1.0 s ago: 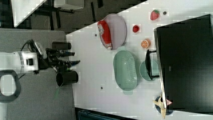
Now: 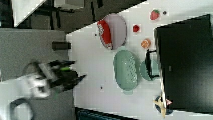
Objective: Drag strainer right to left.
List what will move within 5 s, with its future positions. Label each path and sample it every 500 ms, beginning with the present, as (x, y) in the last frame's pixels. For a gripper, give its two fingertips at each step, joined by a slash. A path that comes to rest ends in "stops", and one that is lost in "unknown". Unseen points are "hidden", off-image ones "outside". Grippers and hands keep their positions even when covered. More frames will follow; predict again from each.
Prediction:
green oval strainer: (125, 71) (125, 71) (125, 71) (122, 72) (119, 73) (117, 73) (114, 74) (109, 76) (105, 77) (100, 76) (96, 76)
black robot gripper: (76, 61)/(87, 76) (103, 62)/(109, 76) (123, 62)/(126, 76) (120, 63)/(124, 76) (118, 64)/(123, 76) (115, 65)/(118, 78) (111, 67)/(114, 79) (108, 70)/(108, 82) (102, 70)/(102, 81) (97, 69)/(97, 80) (94, 69)/(94, 80)

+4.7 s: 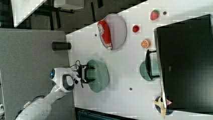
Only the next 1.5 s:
green oval strainer: (98, 76) (94, 75) (91, 75) (88, 75)
black robot gripper: (95, 69)/(95, 80) (93, 70)/(93, 81) (90, 71)/(91, 82) (88, 72)/(89, 83)

